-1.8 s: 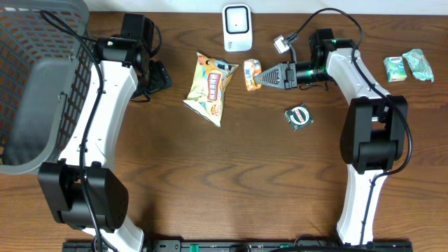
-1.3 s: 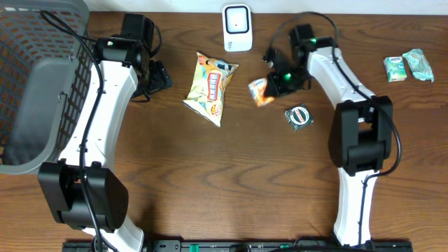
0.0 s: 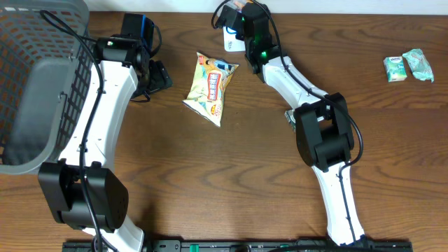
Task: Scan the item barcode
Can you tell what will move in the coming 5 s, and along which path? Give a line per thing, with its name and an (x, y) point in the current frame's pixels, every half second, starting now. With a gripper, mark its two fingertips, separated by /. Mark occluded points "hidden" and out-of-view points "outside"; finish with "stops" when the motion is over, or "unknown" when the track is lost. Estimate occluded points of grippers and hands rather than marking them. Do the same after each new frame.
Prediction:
small orange packet: (238, 5) hidden (380, 70) stops
yellow snack bag: (211, 88) (211, 88) (211, 88) (211, 88) (211, 88) (211, 88) (211, 88) (211, 88) (229, 97) (233, 99) (234, 104)
robot's right gripper: (251, 6)/(251, 6) (343, 32)/(343, 32) (379, 76)/(414, 72) (317, 48)/(346, 53) (239, 57)/(266, 59) (204, 78)/(233, 72) (205, 73)/(237, 71) (211, 82)/(240, 84) (251, 104)/(273, 103) (236, 69)/(236, 69) (231, 95)/(231, 95)

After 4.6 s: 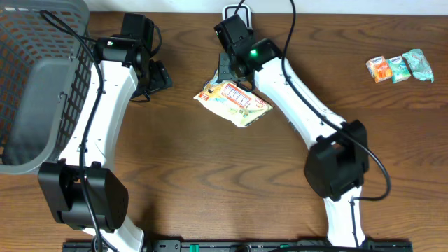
yellow snack bag: (233, 99) (236, 106) (242, 116) (250, 123) (251, 124) (253, 125) (255, 131) (260, 142) (239, 138) (227, 132) (235, 131)
robot's right gripper: (233, 70)/(233, 70) (234, 97)/(234, 97) (238, 100)/(238, 100) (265, 123)/(265, 123) (239, 102)/(239, 102) (243, 119)/(246, 118) (254, 109)/(263, 107) (260, 134)/(271, 132) (229, 147)/(240, 145) (225, 108)/(233, 107) (252, 118)/(265, 116)

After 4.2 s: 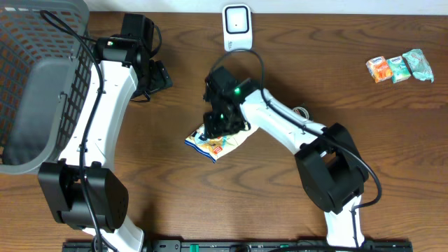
yellow snack bag: (223, 132) (230, 131) (237, 130) (242, 130) (242, 130) (242, 130) (240, 132) (243, 134) (243, 136) stops
robot's right gripper: (205, 135)/(216, 132) (234, 107)/(244, 105) (269, 107)/(281, 106) (228, 101)/(252, 97) (214, 117)/(238, 109) (220, 126)/(228, 123) (232, 140)/(232, 140) (246, 114)/(258, 110) (247, 120)/(262, 117) (242, 120)/(257, 116) (226, 159)/(242, 154)

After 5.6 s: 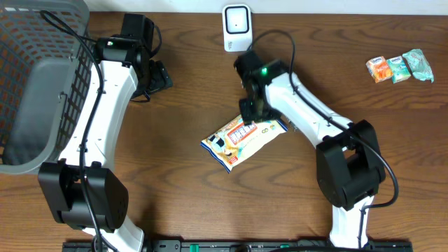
yellow snack bag: (243, 139) (243, 139) (243, 139) (241, 141) (245, 142) (251, 142) (251, 142) (248, 136) (244, 125) stops
robot's right gripper: (248, 121)/(264, 117) (249, 103)/(266, 101) (222, 147)/(239, 140) (222, 132)/(243, 121) (254, 137)/(272, 131) (270, 117)/(291, 113) (253, 167)/(271, 158) (249, 167)/(266, 157) (246, 143)/(263, 137) (243, 103)/(246, 102) (239, 123)/(239, 123)

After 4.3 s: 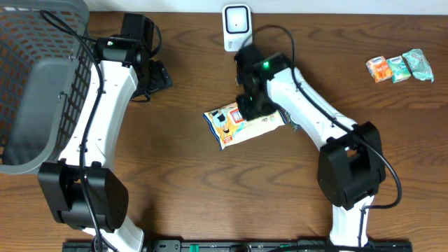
yellow snack bag: (245, 122) (245, 123) (246, 123) (246, 123) (252, 122) (255, 122) stops
dark green square packet with round label: (299, 117) (299, 117) (299, 117) (299, 117) (301, 116) (302, 116) (302, 116) (303, 117) hidden hidden (305, 100)
robot's right gripper: (246, 115)/(255, 113) (239, 112)/(241, 112) (251, 123)/(252, 123) (259, 104)/(263, 103) (277, 108)/(285, 107) (278, 95)/(287, 93) (301, 109)/(306, 109) (305, 128)/(305, 128) (302, 132)/(302, 132) (297, 125)/(297, 125) (319, 103)/(321, 103)

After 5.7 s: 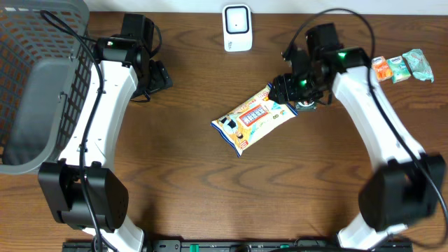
yellow snack bag: (254, 119) (254, 119) (254, 119) (254, 119) (256, 116) (267, 104) (230, 104) (236, 121) (225, 156) (218, 172) (218, 172)
robot's right gripper: (268, 94)/(290, 92) (237, 106)/(268, 93) (214, 135)/(241, 115) (215, 147)/(239, 125) (234, 140)/(253, 120) (254, 122)/(254, 122) (227, 96)/(227, 96) (242, 106)/(244, 105) (283, 79)/(293, 81) (235, 118)/(262, 107) (225, 143)/(251, 133)

